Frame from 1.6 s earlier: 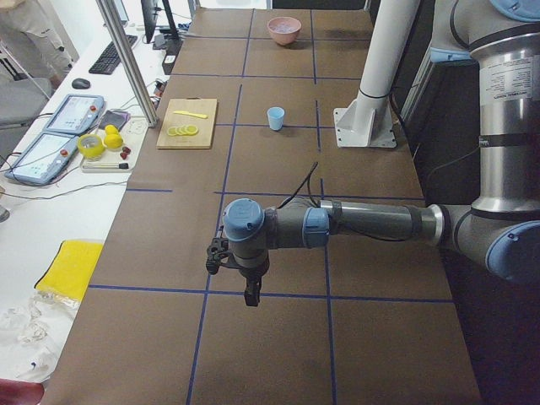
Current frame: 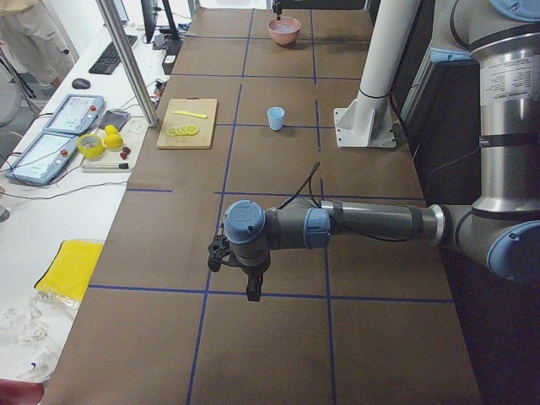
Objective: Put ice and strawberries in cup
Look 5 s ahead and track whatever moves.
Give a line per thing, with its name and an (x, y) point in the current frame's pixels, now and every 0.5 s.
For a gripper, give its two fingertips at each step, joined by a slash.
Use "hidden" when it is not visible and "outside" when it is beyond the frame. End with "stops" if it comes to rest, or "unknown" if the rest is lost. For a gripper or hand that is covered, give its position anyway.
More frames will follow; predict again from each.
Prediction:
clear ice cube: (279, 30) (279, 30) (279, 30) (279, 29) (278, 28) (273, 31) (265, 41) (257, 50) (263, 74) (270, 100) hidden
robot's right gripper: (288, 28)/(285, 21) (287, 32)/(284, 25) (287, 35)/(284, 29) (289, 36)/(287, 30) (289, 35)/(288, 33) (281, 31)/(280, 29) (264, 25)/(263, 23) (265, 55)/(265, 52) (278, 92)/(278, 89) (283, 111)/(283, 108) (282, 117)/(283, 114)

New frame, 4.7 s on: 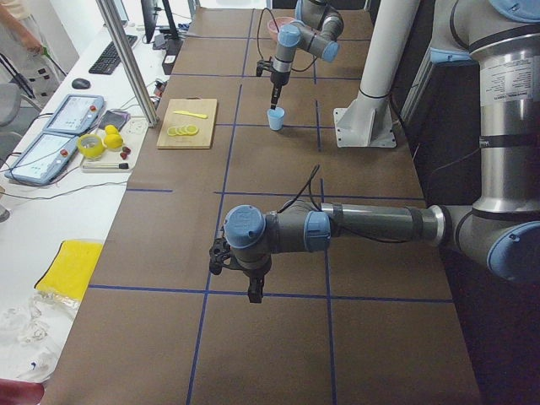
robot's right gripper: (282, 115)/(283, 112) (282, 117)/(283, 113) (281, 117)/(283, 107) (268, 100)/(271, 89) (272, 66)/(270, 57) (280, 37)/(274, 29) (290, 23)/(281, 16) (293, 23)/(285, 17) (293, 31)/(284, 25) (299, 34)/(288, 29) (299, 35)/(288, 30)

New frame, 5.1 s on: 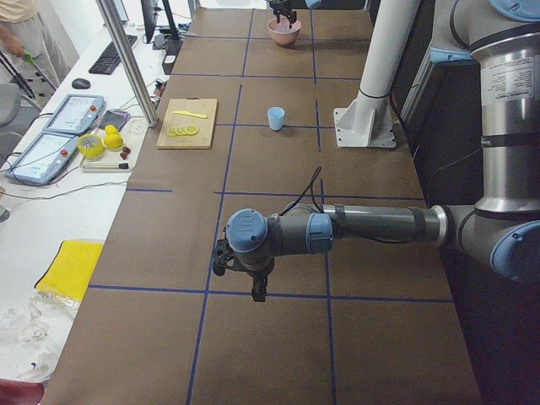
clear ice cube: (289, 30) (289, 30) (288, 30) (288, 30) (287, 30) (282, 27) (275, 24) (270, 24) (273, 49) (276, 74) (279, 99)
robot's right gripper: (300, 36)/(288, 31) (300, 37)/(289, 32) (300, 37)/(290, 32) (299, 38)/(291, 34) (297, 38)/(293, 36) (295, 34)/(291, 32) (287, 27)/(285, 25) (278, 32)/(278, 30) (277, 58)/(278, 56) (284, 85)/(285, 81) (289, 106)/(290, 103)

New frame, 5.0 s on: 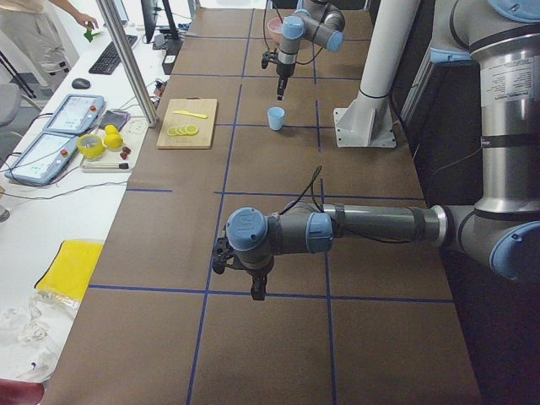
robot's right gripper: (289, 106)/(290, 102) (287, 116)/(289, 112) (286, 117)/(287, 113) (284, 117)/(287, 106) (280, 105)/(283, 94) (278, 75)/(277, 65) (279, 44)/(275, 35) (286, 19)/(280, 13) (295, 14)/(288, 9) (297, 18)/(291, 12) (298, 22)/(292, 16)

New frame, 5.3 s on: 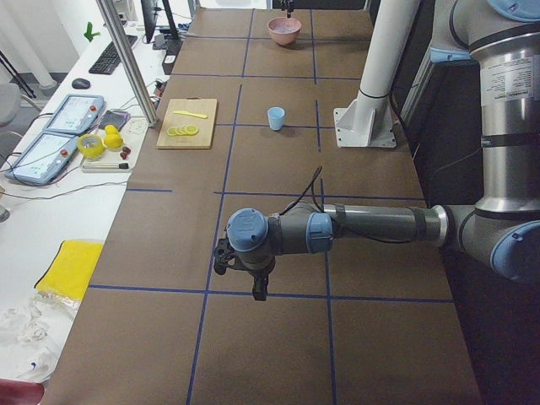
clear ice cube: (286, 29) (286, 29) (286, 29) (286, 29) (286, 29) (286, 29) (285, 27) (281, 23) (277, 19) (265, 19) (264, 45)
robot's right gripper: (298, 25)/(293, 19) (298, 30)/(293, 24) (298, 33)/(293, 27) (298, 33)/(294, 28) (297, 34)/(293, 29) (296, 35)/(292, 29) (295, 34)/(293, 31) (293, 33)/(292, 31) (287, 26)/(286, 25) (275, 26)/(274, 24) (270, 49)/(269, 47)

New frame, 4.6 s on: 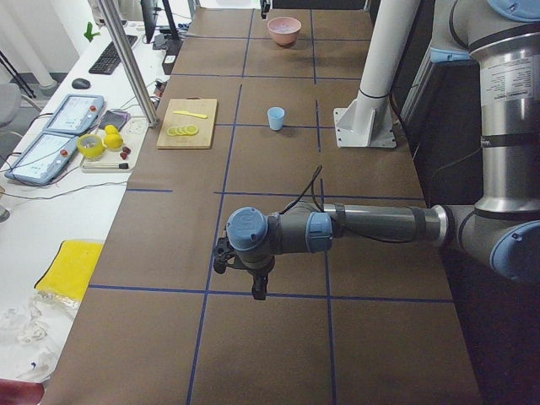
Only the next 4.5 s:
clear ice cube: (263, 19) (264, 48) (265, 76) hidden hidden hidden hidden hidden hidden hidden
robot's left gripper: (264, 292)/(267, 261) (263, 291)/(267, 261) (263, 291)/(267, 260) (263, 291)/(266, 260) (263, 291)/(266, 260) (263, 291)/(267, 260) (263, 291)/(266, 260) (261, 290)/(265, 259) (250, 279)/(256, 249) (231, 263)/(240, 234)
robot's right gripper: (274, 27)/(273, 25) (270, 53)/(269, 52) (274, 83)/(274, 81) (277, 110)/(278, 107) (281, 116)/(282, 113) (283, 118)/(284, 112) (283, 119)/(285, 106) (275, 111)/(278, 99) (255, 78)/(256, 68) (255, 41)/(252, 33)

